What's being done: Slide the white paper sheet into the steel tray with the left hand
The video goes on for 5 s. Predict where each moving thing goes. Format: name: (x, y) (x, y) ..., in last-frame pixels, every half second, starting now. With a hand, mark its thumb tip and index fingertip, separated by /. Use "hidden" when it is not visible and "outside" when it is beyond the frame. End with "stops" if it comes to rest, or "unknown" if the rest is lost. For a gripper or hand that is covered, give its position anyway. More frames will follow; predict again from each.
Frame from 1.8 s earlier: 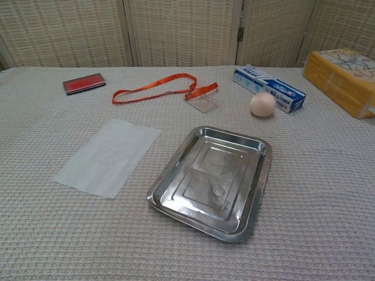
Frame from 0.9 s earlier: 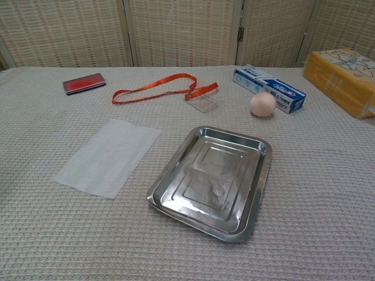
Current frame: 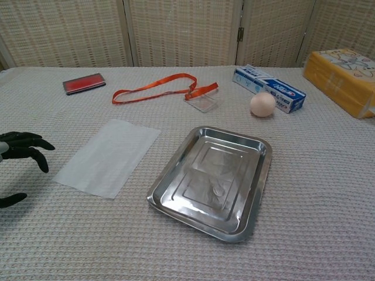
white paper sheet: (109, 157) (109, 157) (109, 157) (110, 156) (112, 155) (114, 153) (115, 150) (118, 142) (130, 137) (152, 147) (173, 163)
left robot hand: (26, 195)/(47, 172) (43, 195)/(62, 174) (67, 193)/(84, 175) (72, 189)/(82, 175) (76, 185)/(81, 175) (81, 181)/(83, 176) (81, 173)/(83, 170) (85, 158)/(86, 156) (98, 146)/(99, 143) (114, 146)/(115, 143) (129, 159)/(131, 156)

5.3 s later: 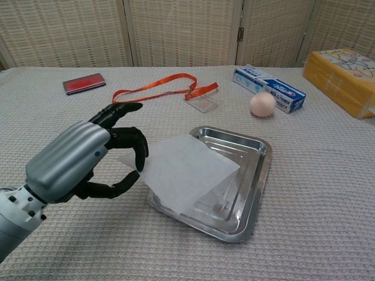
white paper sheet: (182, 170) (201, 177) (206, 174) (208, 173) (207, 175) (205, 175) (205, 175) (204, 175) (205, 175) (208, 179) (210, 181)
left robot hand: (138, 173)/(140, 170) (161, 188)/(163, 186) (168, 187)/(171, 185) (174, 192)/(181, 175) (171, 199)/(188, 154) (154, 189)/(178, 149) (127, 163)/(160, 148) (127, 171)/(160, 168) (134, 179)/(167, 175) (140, 189)/(172, 185) (146, 181)/(180, 174)

